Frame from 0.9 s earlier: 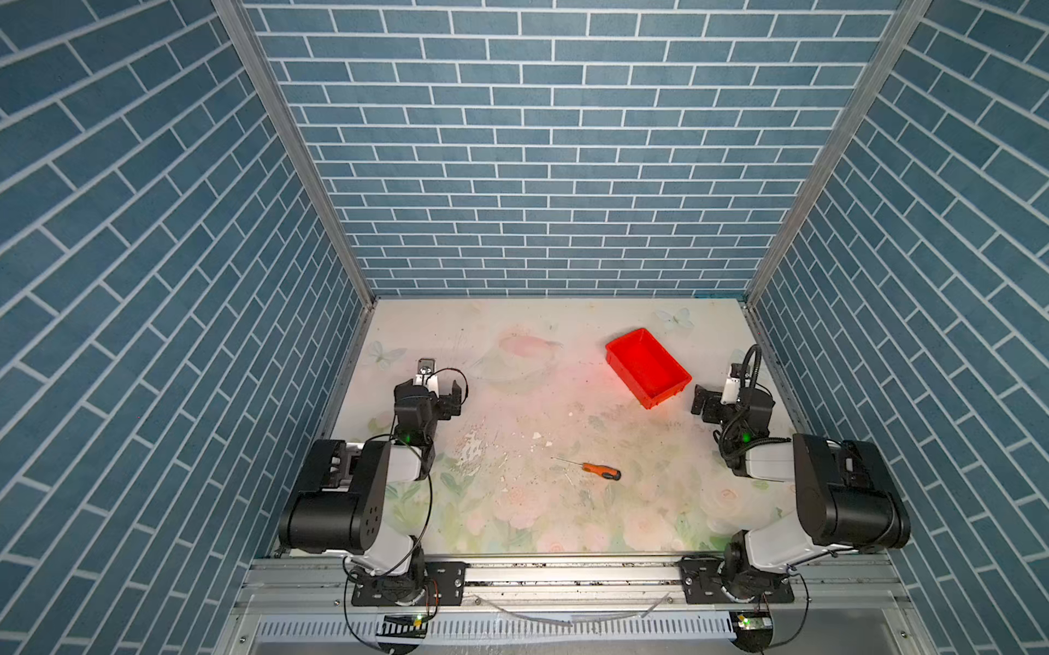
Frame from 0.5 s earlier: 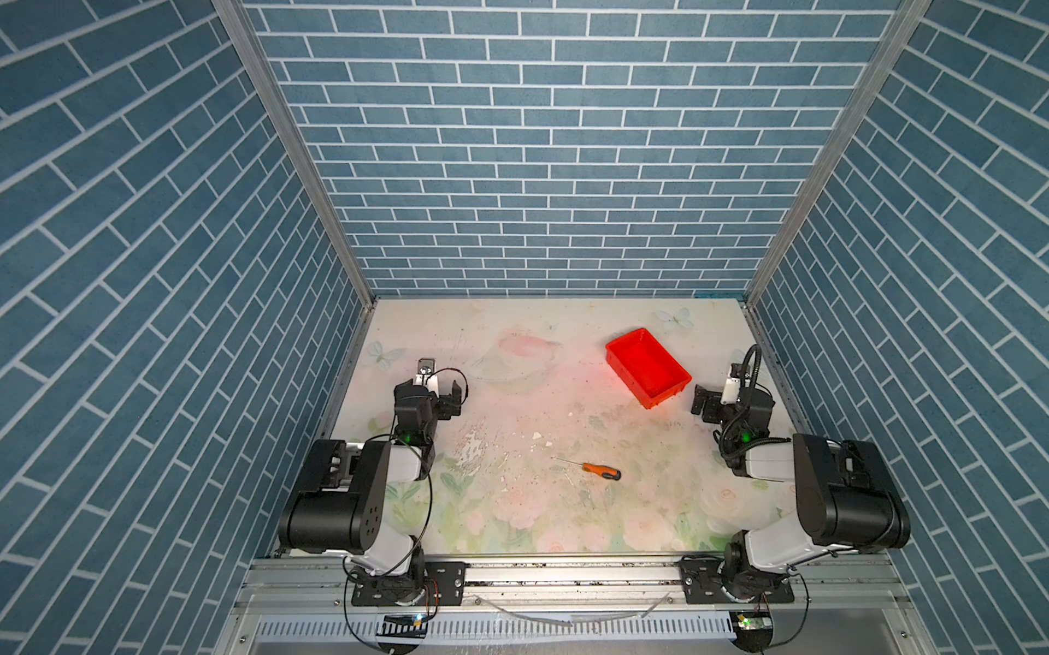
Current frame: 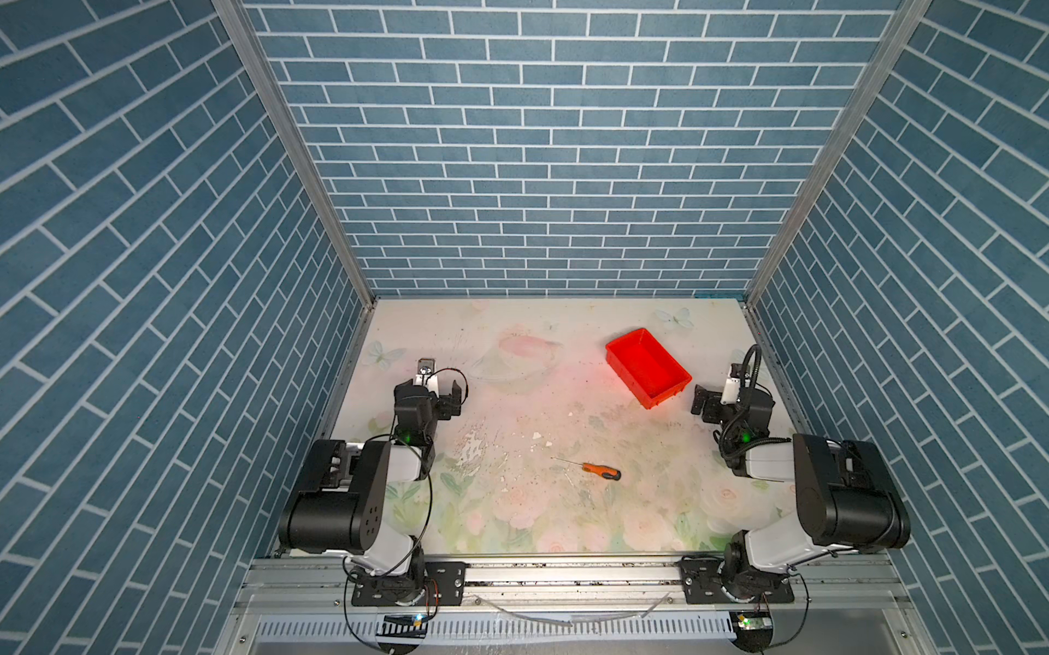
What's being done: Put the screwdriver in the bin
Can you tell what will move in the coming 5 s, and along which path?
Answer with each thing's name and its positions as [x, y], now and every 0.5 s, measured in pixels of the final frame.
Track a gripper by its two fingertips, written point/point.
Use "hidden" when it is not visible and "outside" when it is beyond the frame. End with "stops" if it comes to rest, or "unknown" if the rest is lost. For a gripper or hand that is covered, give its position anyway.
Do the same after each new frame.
orange-handled screwdriver: [592, 468] [592, 468] [592, 468] [592, 468] [592, 468] [592, 467] [592, 461] [601, 443] [629, 397] [649, 362] [650, 359]
left gripper: [410, 382]/[457, 382] [433, 372]/[481, 384] [457, 377]/[502, 403] [476, 400]/[513, 440] [481, 420]/[513, 462] [482, 422]/[513, 465] [482, 422]/[513, 466] [497, 418]/[528, 462] [546, 408]/[573, 452] [566, 392]/[596, 432] [569, 388]/[601, 426]
right gripper: [695, 386]/[741, 390] [695, 375]/[742, 377] [655, 390]/[700, 382] [605, 440]/[638, 416] [589, 480]/[606, 458] [590, 472]/[600, 461] [591, 466]/[600, 457] [599, 449]/[609, 441] [627, 408]/[638, 401] [646, 372]/[657, 368] [646, 368]/[658, 365]

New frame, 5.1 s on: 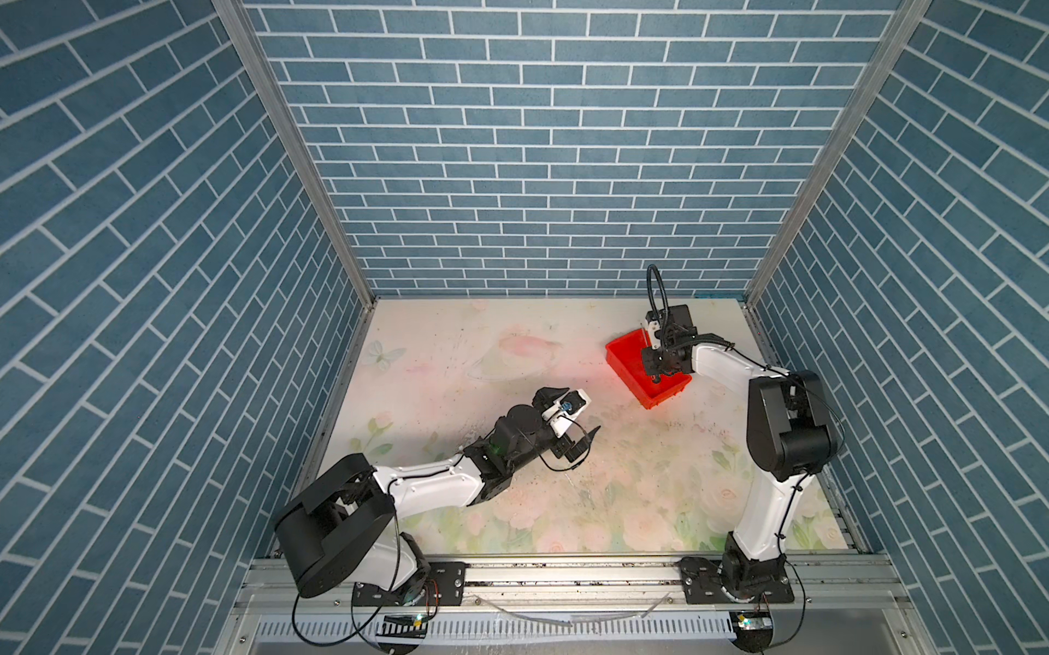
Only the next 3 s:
left gripper: [569, 388]/[601, 426] [566, 386]/[598, 422] [547, 377]/[582, 409] [461, 360]/[503, 378] [408, 398]/[457, 404] [410, 386]/[457, 388] [408, 382]/[456, 382]
right gripper: [646, 368]/[657, 365] [641, 373]/[656, 370] [643, 352]/[675, 352] [675, 370]/[718, 370] [697, 385]/[741, 388] stops

